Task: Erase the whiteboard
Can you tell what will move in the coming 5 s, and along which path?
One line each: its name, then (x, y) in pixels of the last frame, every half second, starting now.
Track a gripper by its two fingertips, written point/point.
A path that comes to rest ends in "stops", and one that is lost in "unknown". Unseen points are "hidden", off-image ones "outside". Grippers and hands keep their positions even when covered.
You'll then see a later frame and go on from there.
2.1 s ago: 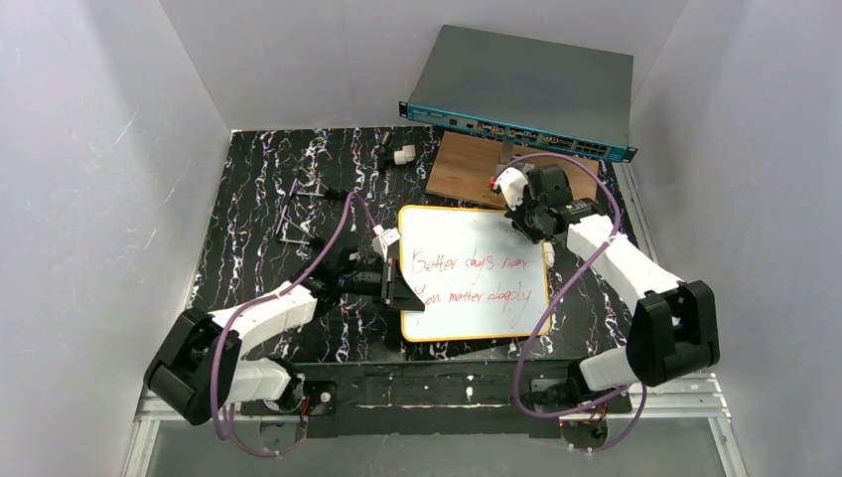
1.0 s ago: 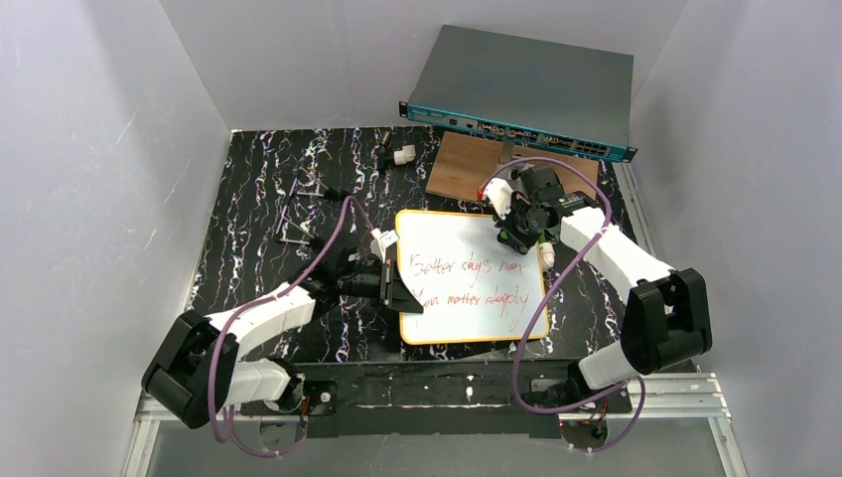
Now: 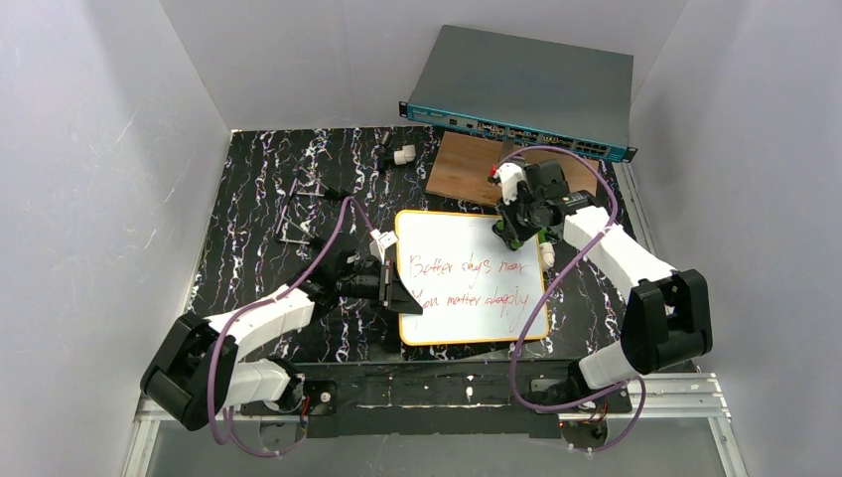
green and black eraser: (508, 235) (426, 239) (476, 236) (487, 235) (462, 233) (478, 235) (495, 236) (486, 231) (453, 238) (463, 243) (459, 264)
robot's right gripper: (506, 234)/(507, 233) (409, 237)/(410, 236) (478, 231)/(479, 230) (505, 239)/(506, 238) (426, 228)/(427, 227) (517, 242)/(518, 242) (430, 228)/(431, 227) (506, 232)/(507, 231) (428, 234)/(428, 233) (486, 242)/(487, 241) (450, 270)/(450, 268)

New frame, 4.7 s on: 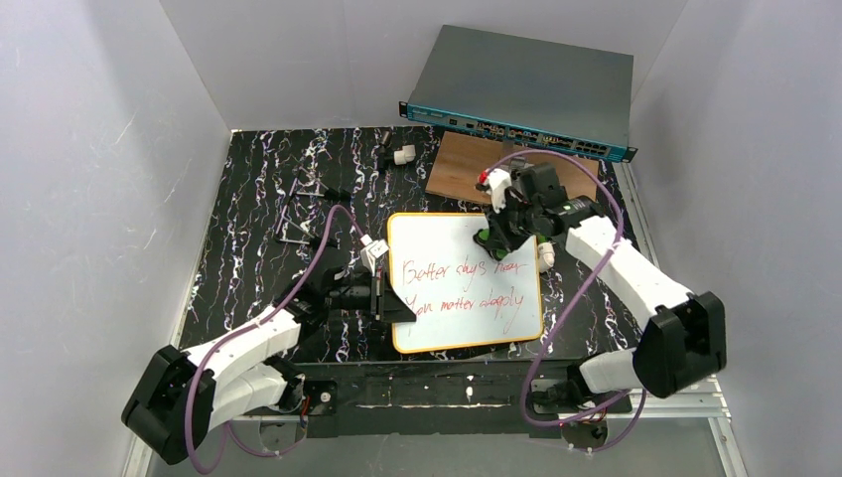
green and black eraser: (491, 244) (444, 273) (428, 277) (419, 285) (420, 286) (421, 292) (421, 270) (416, 270) (423, 282) (422, 280) (428, 284)
robot's right gripper: (488, 244)/(489, 243) (446, 271)/(446, 270) (422, 272)/(422, 271) (417, 281)/(416, 279) (417, 264)/(417, 262) (420, 281)/(420, 279) (418, 268)/(418, 267) (417, 259)/(418, 257) (420, 285)/(420, 283) (423, 272)/(423, 271) (431, 286)/(431, 285)

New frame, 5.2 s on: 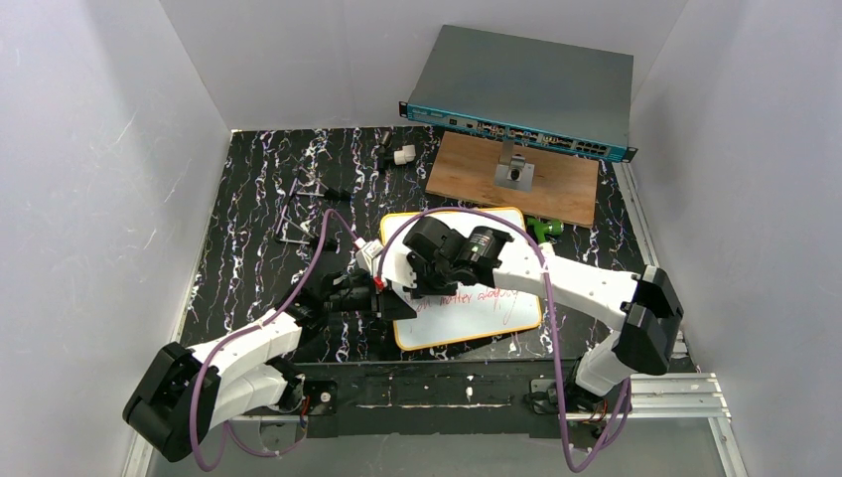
green and black eraser: (432, 287) (424, 280) (431, 273) (429, 279) (434, 281) (440, 281) (441, 265) (445, 258) (453, 261) (450, 270) (451, 256)
robot's right gripper: (431, 285)/(431, 284) (423, 278)/(423, 276) (433, 270)/(433, 268) (429, 280)/(429, 278) (436, 259)/(436, 258) (438, 278)/(438, 277) (438, 252)/(439, 250) (447, 277)/(447, 276) (449, 256)/(449, 255) (456, 260)/(456, 258) (441, 273)/(441, 272)

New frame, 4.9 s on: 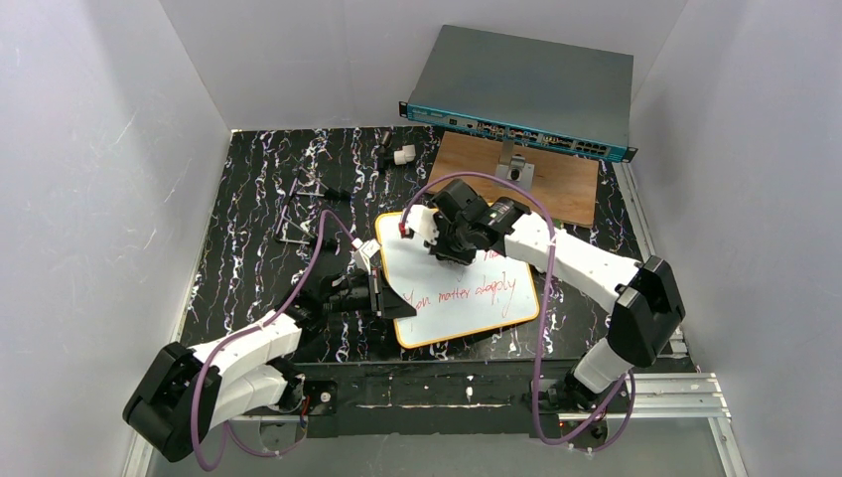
green and black eraser: (451, 254) (451, 260) (438, 272) (427, 280) (453, 258) (464, 257) (475, 283) (470, 282) (465, 280) stops
robot's right gripper: (452, 254)/(452, 253) (444, 270)/(445, 269) (444, 252)/(444, 251) (426, 275)/(426, 274) (448, 266)/(448, 265) (463, 249)/(463, 247) (472, 278)/(472, 277) (461, 264)/(461, 262) (461, 276)/(461, 274) stops

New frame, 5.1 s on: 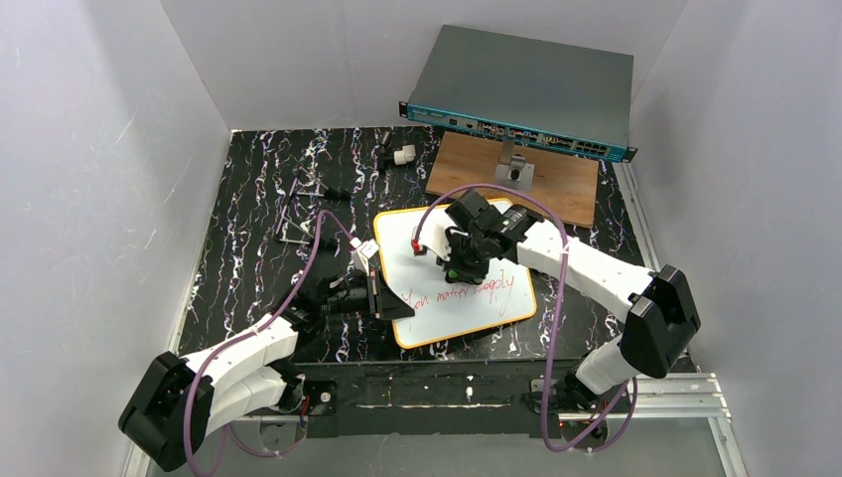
green and black eraser: (463, 274) (460, 271) (464, 258) (467, 252) (468, 250) (471, 250) (475, 264) (473, 268) (470, 280) (474, 270) (479, 259)
robot's right gripper: (463, 273)/(464, 272) (465, 271)/(465, 269) (469, 251)/(469, 250) (462, 261)/(463, 260) (460, 269)/(460, 267) (471, 249)/(471, 248) (468, 276)/(469, 275) (473, 268)/(473, 267) (474, 271)/(474, 269) (474, 266)/(475, 265) (478, 254)/(479, 253)

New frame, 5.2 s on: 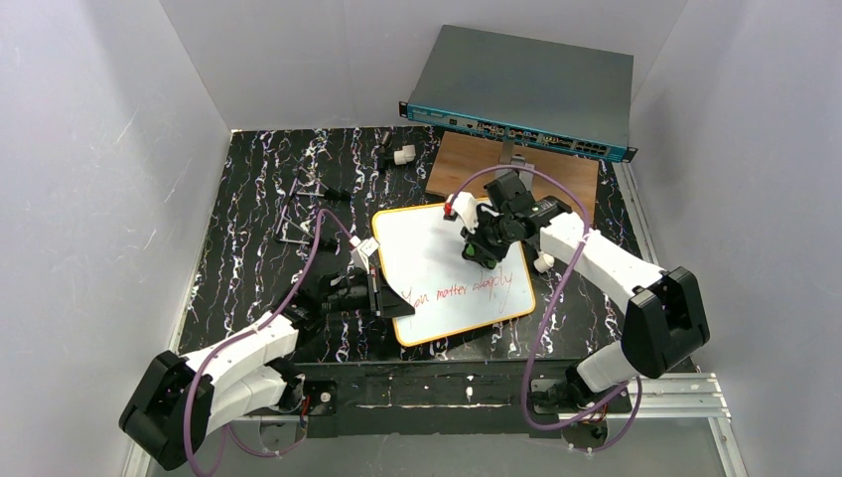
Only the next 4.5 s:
green and black eraser: (480, 256) (481, 258) (481, 259) (483, 258) (484, 260) (485, 263) (481, 278) stops
robot's right gripper: (478, 256)/(478, 255) (481, 244)/(482, 243) (473, 276)/(473, 274) (482, 258)/(483, 257) (474, 272)/(475, 271) (481, 270)/(482, 269) (497, 246)/(497, 245) (485, 280)/(485, 279) (499, 258)/(500, 257) (494, 265)/(495, 264)

